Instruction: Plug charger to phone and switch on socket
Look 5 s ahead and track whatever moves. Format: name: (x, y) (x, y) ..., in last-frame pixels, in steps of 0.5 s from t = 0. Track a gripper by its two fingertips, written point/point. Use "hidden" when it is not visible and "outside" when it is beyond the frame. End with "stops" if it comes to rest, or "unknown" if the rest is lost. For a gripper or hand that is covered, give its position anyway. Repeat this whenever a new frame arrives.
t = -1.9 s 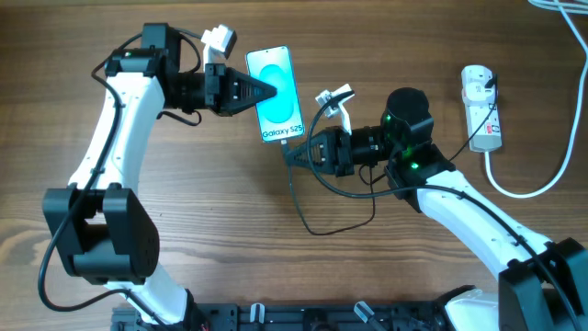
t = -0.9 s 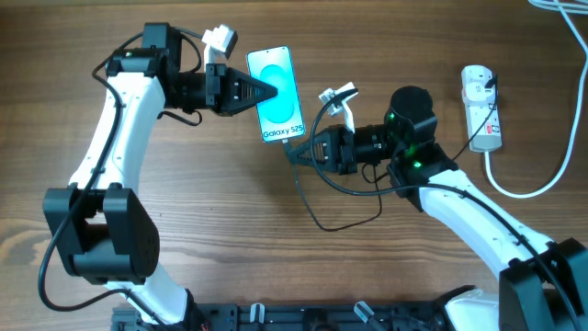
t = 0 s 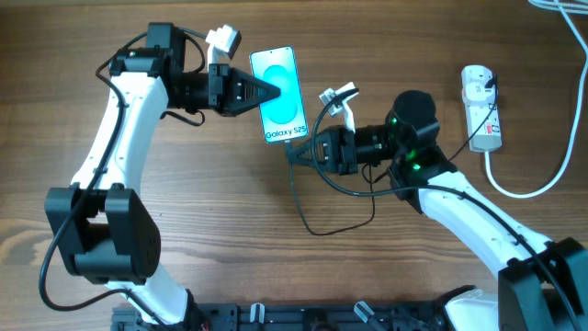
Galaxy S25 phone: (279, 94) (288, 98) (289, 108) (274, 124) (267, 134) (265, 137) (263, 139) stops
black charger cable: (372, 188) (370, 190) (373, 193) (362, 193) (361, 188) stops
robot's left gripper: (279, 93)/(278, 93) (288, 97)/(288, 97) (293, 106)/(293, 106) (273, 120)/(273, 120) (266, 135)/(266, 134) (265, 136)/(265, 136) (260, 137)/(265, 136) (251, 140)/(263, 137) (242, 143)/(256, 139) (201, 104)/(229, 100) (161, 102)/(217, 103)
robot's right gripper: (290, 155)/(290, 155) (294, 159)/(294, 159) (298, 149)/(298, 148) (299, 156)/(303, 156) (301, 165)/(309, 165) (302, 165)/(310, 165) (302, 165)/(310, 165) (302, 165)/(310, 165) (302, 164)/(311, 164) (313, 162)/(335, 161) (375, 144)/(415, 140)

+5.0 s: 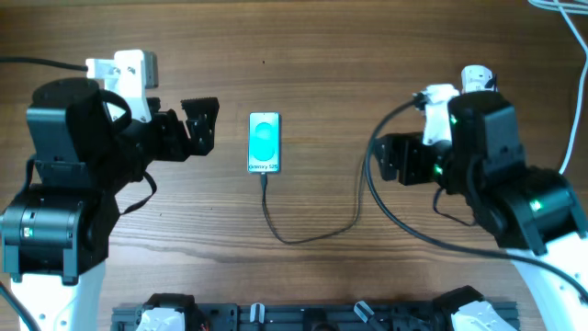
robot's left gripper: (161, 102)/(217, 103) (161, 102)/(216, 103) (161, 103)/(216, 103) (161, 103)/(216, 103) (161, 103)/(216, 104) (161, 103)/(216, 104) (161, 103)/(216, 104) (161, 103)/(216, 104) (159, 104)/(215, 105) (154, 133)/(212, 146) (172, 157)/(224, 172)
robot's right gripper: (375, 144)/(415, 140) (385, 146)/(438, 140) (378, 134)/(430, 127) (385, 110)/(440, 92) (395, 158)/(448, 134) (391, 181)/(441, 159) (389, 185)/(436, 164) stops

